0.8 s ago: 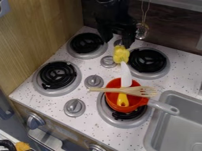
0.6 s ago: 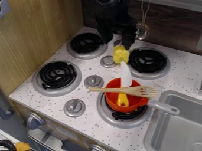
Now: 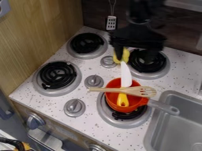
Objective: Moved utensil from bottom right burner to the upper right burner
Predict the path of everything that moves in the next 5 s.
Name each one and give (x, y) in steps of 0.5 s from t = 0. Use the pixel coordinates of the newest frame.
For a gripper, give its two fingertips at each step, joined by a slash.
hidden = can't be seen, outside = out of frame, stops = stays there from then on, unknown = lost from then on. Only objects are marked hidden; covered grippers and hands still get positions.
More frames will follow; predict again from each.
red pot with grey handle: (131, 97) (131, 97) (131, 97) (131, 97) (131, 97) (131, 97) (131, 97) (132, 96) (133, 92) (135, 83) (139, 73)
wooden slotted spoon: (127, 91) (127, 91) (127, 91) (127, 91) (127, 91) (127, 91) (127, 91) (127, 89) (129, 84) (134, 75) (140, 64)
toy knife with yellow handle: (125, 84) (125, 84) (125, 84) (125, 84) (125, 84) (125, 84) (125, 84) (127, 82) (131, 78) (137, 71) (145, 63)
black robot gripper: (119, 60)/(148, 64) (145, 92)/(168, 86) (155, 109)/(172, 97) (157, 117)/(171, 103) (159, 119)/(171, 106) (161, 120)/(171, 108) (163, 122)/(172, 111) (159, 123)/(169, 113) (152, 120)/(165, 112) (146, 111)/(161, 107) (143, 100)/(158, 99)

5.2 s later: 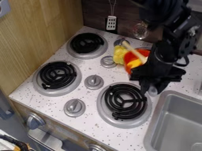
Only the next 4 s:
red pot with grey handle: (142, 67) (145, 63) (148, 60) (152, 56) (150, 56) (148, 56) stops
wooden slotted spoon: (144, 59) (148, 56) (152, 53) (156, 50) (155, 50) stops
toy knife with yellow handle: (148, 59) (153, 56) (157, 53) (161, 50) (159, 49) stops
black robot gripper: (143, 95)/(158, 94) (143, 88)/(158, 88) (143, 82)/(157, 83) (143, 76)/(156, 78) (140, 76)/(153, 79) (135, 80)/(153, 82) (129, 79)/(152, 82) (123, 77)/(147, 78) (117, 75)/(142, 74)

